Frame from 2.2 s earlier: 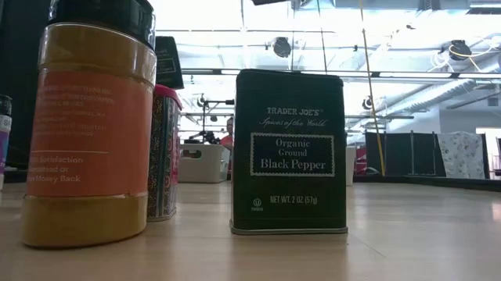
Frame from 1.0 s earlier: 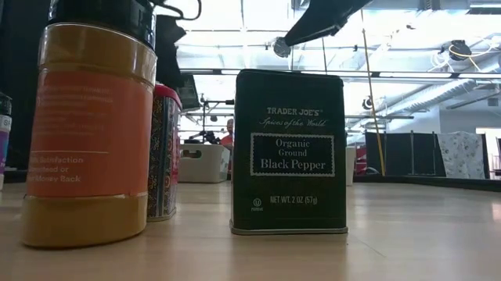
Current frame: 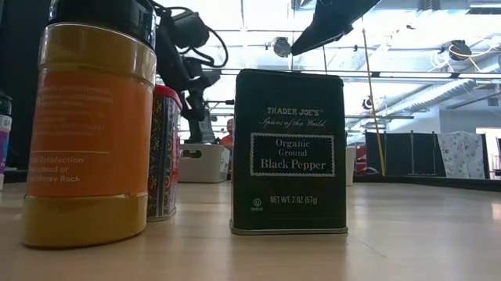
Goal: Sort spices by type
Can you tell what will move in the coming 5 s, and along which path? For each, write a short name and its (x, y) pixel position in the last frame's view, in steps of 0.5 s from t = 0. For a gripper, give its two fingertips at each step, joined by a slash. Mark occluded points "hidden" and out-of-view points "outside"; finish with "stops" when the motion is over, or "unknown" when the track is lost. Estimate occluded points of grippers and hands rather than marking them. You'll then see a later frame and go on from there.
dark green black pepper tin: (200, 127) (200, 134) (200, 137) (203, 142) (202, 147) (201, 150) (199, 154) (199, 155) (199, 156) (200, 158) hidden
left gripper: (199, 122)/(204, 119) (196, 130)/(202, 127) (198, 133)/(203, 130) (200, 138)/(207, 135) (200, 142)/(207, 139) (198, 143)/(205, 141) (196, 145)/(204, 143) (196, 146)/(204, 144) (196, 147)/(204, 145) (198, 149)/(206, 146) (199, 151)/(209, 148)

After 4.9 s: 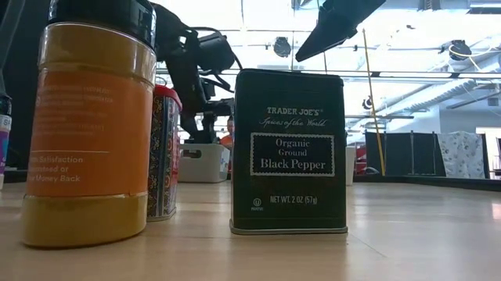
left gripper: (199, 151)/(209, 148) (199, 151)/(209, 148) (199, 151)/(211, 148) (197, 150)/(215, 148) (191, 124)/(205, 124) (168, 132)/(186, 132) (173, 144)/(187, 142) (182, 151)/(192, 148) (189, 153)/(196, 150) stops

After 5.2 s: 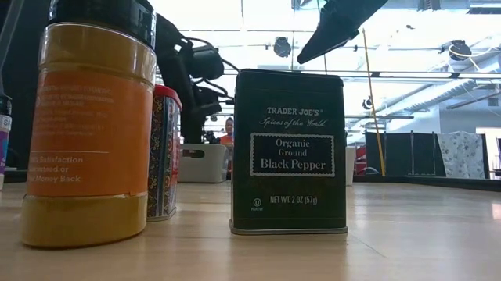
left gripper: (188, 155)/(194, 152) (163, 114)/(171, 113) (138, 74)/(149, 74) (114, 54)/(129, 56) (110, 47)/(127, 50) (120, 55)/(143, 57) (111, 58)/(135, 60) (99, 71)/(128, 73) (88, 75)/(121, 77) (80, 80)/(122, 83) (69, 93)/(127, 95)
right gripper: (300, 64)/(297, 59) (296, 36)/(293, 32) (291, 8)/(288, 5) (299, 24)/(294, 19) (326, 34)/(320, 30) (289, 22)/(285, 17) (288, 67)/(284, 61) (313, 69)/(310, 61) (311, 63)/(309, 55) (314, 41)/(312, 31) (316, 35)/(316, 24)

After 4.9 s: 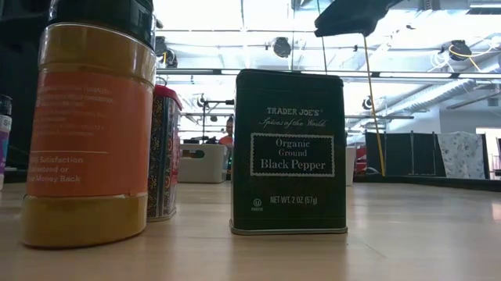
left gripper: (70, 90)/(125, 92) (64, 107)/(132, 107) (60, 124)/(128, 122) (63, 116)/(124, 115) (67, 84)/(121, 87) (70, 51)/(117, 59) outside outside outside outside outside
right gripper: (315, 35)/(315, 23) (316, 37)/(316, 25) (319, 43)/(318, 31) (320, 43)/(318, 31) (321, 42)/(320, 29) (322, 41)/(321, 28) (324, 31)/(326, 14) (323, 34)/(325, 16) (315, 27)/(318, 10) (307, 20)/(312, 5) (300, 12)/(305, 0)

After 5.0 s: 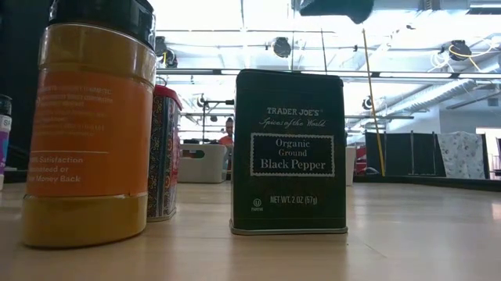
turmeric jar with orange label: (92, 119) (92, 119) (92, 119) (92, 119) (92, 119) (92, 119) (99, 119) (94, 118) (146, 27) (190, 36) (194, 74)
right gripper: (300, 12)/(305, 0) outside outside outside (106, 27)/(141, 37) (99, 34)/(138, 45) (110, 37)/(139, 47) (105, 30)/(131, 39) outside (189, 10)/(196, 13) (191, 54)/(194, 49)

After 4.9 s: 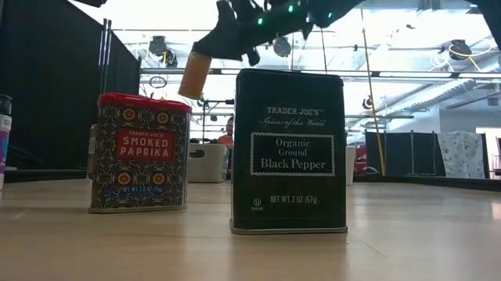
turmeric jar with orange label: (196, 69) (186, 92) (185, 104) (186, 111) (186, 121) (184, 135) (181, 143) (180, 150) hidden hidden hidden
right gripper: (193, 49)/(196, 44) (181, 74)/(185, 69) (179, 86)/(182, 81) (179, 94)/(182, 89) (179, 104)/(183, 99) (178, 118)/(182, 114) (176, 126)/(181, 121) (173, 126)/(184, 124) (174, 116)/(188, 115) (185, 100)/(195, 100) (200, 108)/(204, 110)

